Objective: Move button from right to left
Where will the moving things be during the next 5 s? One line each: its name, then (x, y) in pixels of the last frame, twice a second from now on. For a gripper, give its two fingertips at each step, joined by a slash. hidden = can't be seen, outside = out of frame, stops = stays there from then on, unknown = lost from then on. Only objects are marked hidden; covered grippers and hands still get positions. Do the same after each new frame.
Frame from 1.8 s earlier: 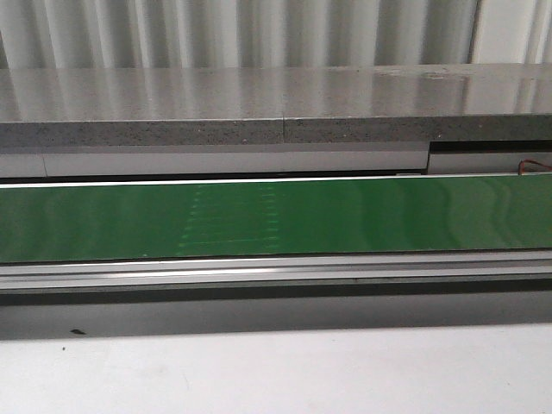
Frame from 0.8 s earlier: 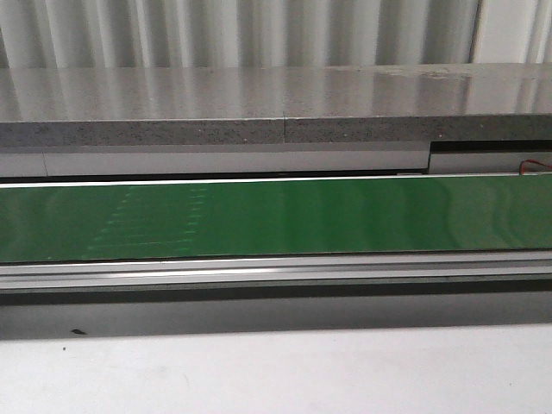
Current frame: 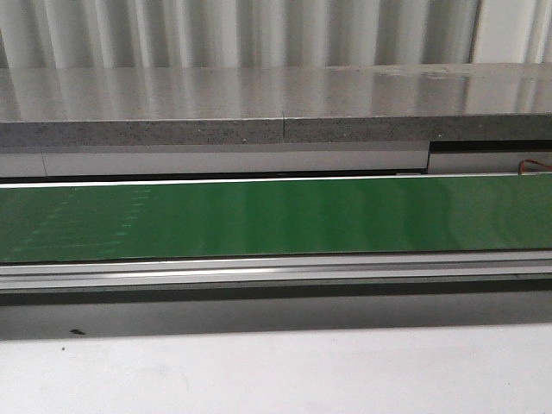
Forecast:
yellow push button with blue base: hidden hidden hidden hidden hidden hidden hidden hidden hidden (550, 176) (533, 182)

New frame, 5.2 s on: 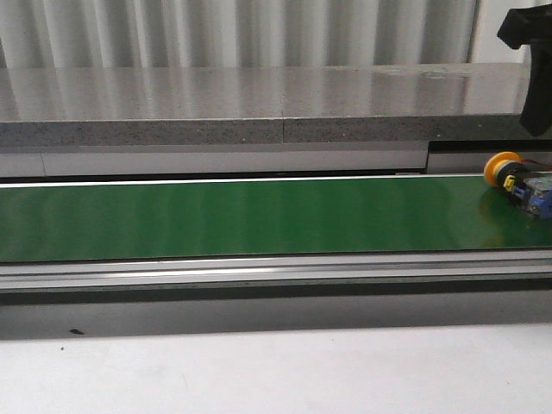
yellow push button with blue base: (524, 185) (490, 186) (452, 187) (414, 188) (378, 189) (340, 190) (301, 192) (261, 192) (222, 194) (182, 195) (149, 193)
robot's left gripper: outside outside outside outside outside outside outside outside/(29, 39) (84, 160)/(157, 122) (137, 208)/(212, 184) (123, 232)/(200, 218)

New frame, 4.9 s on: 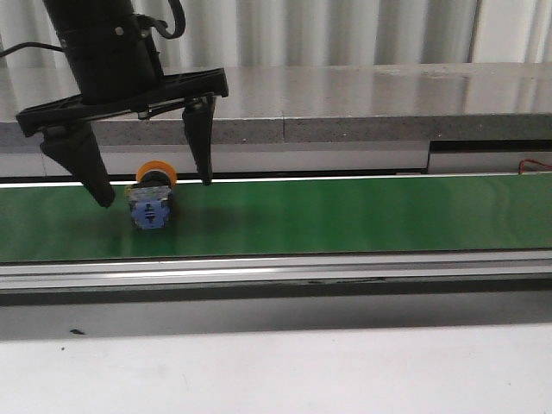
yellow push button with blue base: (152, 196) (138, 184) (72, 141) hidden hidden hidden hidden hidden hidden hidden hidden
robot's left gripper: (127, 225)/(204, 210) (126, 241)/(163, 237) (59, 182)/(98, 180) outside outside outside outside outside outside outside outside

